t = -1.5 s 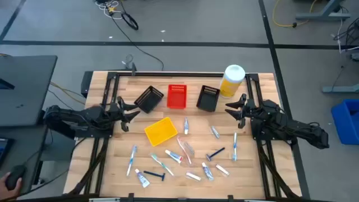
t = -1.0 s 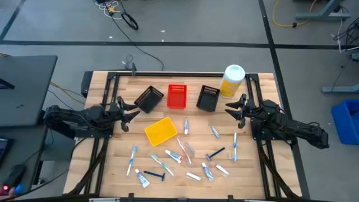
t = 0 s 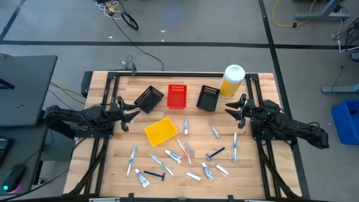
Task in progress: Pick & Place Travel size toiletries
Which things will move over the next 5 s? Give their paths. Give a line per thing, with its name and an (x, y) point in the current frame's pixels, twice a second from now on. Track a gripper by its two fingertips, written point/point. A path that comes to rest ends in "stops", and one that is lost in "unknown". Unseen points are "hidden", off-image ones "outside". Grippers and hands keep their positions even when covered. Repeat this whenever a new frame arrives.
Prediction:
robot's left gripper: (139, 106)/(140, 111) (139, 106)/(140, 112) (139, 106)/(140, 112) (138, 105)/(140, 110) (137, 103)/(138, 107) (138, 105)/(138, 110) (150, 107)/(151, 112) (147, 120)/(149, 125) (136, 142)/(140, 145) (132, 158)/(136, 160) (128, 155)/(133, 157)
robot's right gripper: (225, 109)/(226, 105) (225, 109)/(226, 105) (225, 109)/(226, 105) (225, 109)/(226, 105) (228, 105)/(228, 100) (232, 102)/(232, 97) (230, 104)/(229, 97) (210, 117)/(209, 108) (198, 129)/(196, 121) (196, 123)/(196, 115) (196, 122)/(196, 114)

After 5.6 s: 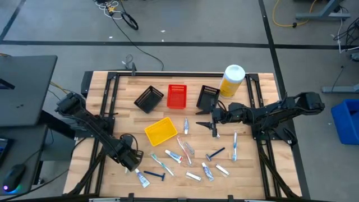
blue and white toothbrush: (131, 159) (131, 158) (131, 156) (132, 150) (134, 143) (155, 129) (156, 131) (156, 134) stops
robot's left gripper: (125, 155)/(131, 156) (125, 155)/(130, 156) (129, 153)/(131, 153) (133, 149)/(134, 149) (134, 139)/(135, 140) (159, 127)/(159, 127) (157, 129)/(157, 129) (156, 133)/(157, 133) (161, 125)/(163, 128) (162, 127)/(164, 131) (158, 126)/(159, 130)

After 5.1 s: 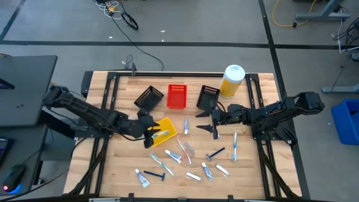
robot's left gripper: (160, 126)/(161, 130) (167, 135)/(167, 140) (173, 148)/(172, 153) (174, 150)/(172, 154) (173, 149)/(172, 156) (172, 152)/(170, 159) (168, 146)/(167, 153) (170, 148)/(168, 155) (169, 149)/(167, 156) stops
robot's right gripper: (196, 126)/(196, 117) (198, 134)/(196, 124) (197, 141)/(196, 132) stops

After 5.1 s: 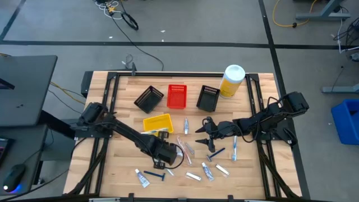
small toothpaste tube: (174, 153) (167, 131) hidden (149, 99) stops
small clear-wrapped toiletry packet: (189, 148) (189, 148) (189, 148) (189, 148) (189, 148) (189, 148) (189, 148) (189, 148) (190, 147) (191, 146) (188, 136)
robot's left gripper: (167, 148)/(167, 151) (156, 126)/(156, 128) (142, 104)/(144, 106) (142, 102)/(143, 104) (144, 102)/(146, 105) (152, 95)/(154, 99) (159, 110)/(160, 114) (158, 115)/(159, 120) stops
robot's right gripper: (195, 141)/(195, 132) (197, 142)/(197, 133) (197, 142)/(197, 133) (196, 141)/(196, 133) (196, 141)/(196, 132) (197, 148)/(197, 139) (193, 149)/(193, 139) (190, 152)/(191, 143) (190, 152)/(191, 144) (192, 149)/(192, 145) (192, 145)/(192, 143)

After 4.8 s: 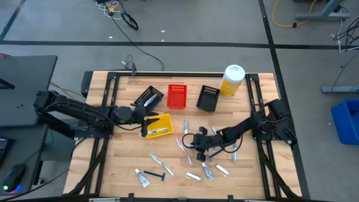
small clear-wrapped toiletry packet: (191, 145) (184, 123) (179, 109) (180, 106) stops
red basket: (177, 97) (177, 97) (178, 96) (180, 96) (182, 96) stops
robot's right gripper: (192, 147)/(192, 146) (186, 128)/(186, 126) (177, 101)/(177, 99) (177, 102)/(178, 100) (179, 104)/(179, 102) (178, 105)/(180, 100) (178, 107)/(180, 100) (190, 123)/(190, 116) (196, 137)/(197, 130) (203, 159)/(203, 151) (218, 159)/(217, 151)

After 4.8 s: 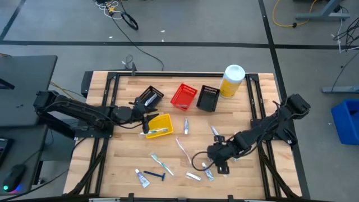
dark blue razor: (215, 154) (215, 154) (215, 153) (210, 144) (203, 129) (205, 96) hidden hidden hidden hidden hidden
robot's left gripper: (158, 110)/(159, 114) (158, 110)/(159, 114) (158, 110)/(159, 114) (158, 110)/(159, 114) (158, 110)/(159, 114) (158, 110)/(159, 114) (158, 110)/(159, 114) (158, 110)/(159, 114) (158, 110)/(159, 114) (158, 112)/(160, 116) (162, 131)/(162, 135)
robot's right gripper: (214, 162)/(213, 154) (218, 156)/(217, 149) (217, 155)/(216, 151) (215, 155)/(214, 153) (200, 136)/(200, 135) (204, 99)/(205, 98) (208, 100)/(210, 99) (209, 100)/(211, 99) (206, 99)/(210, 97) (200, 101)/(204, 97) (196, 122)/(196, 116)

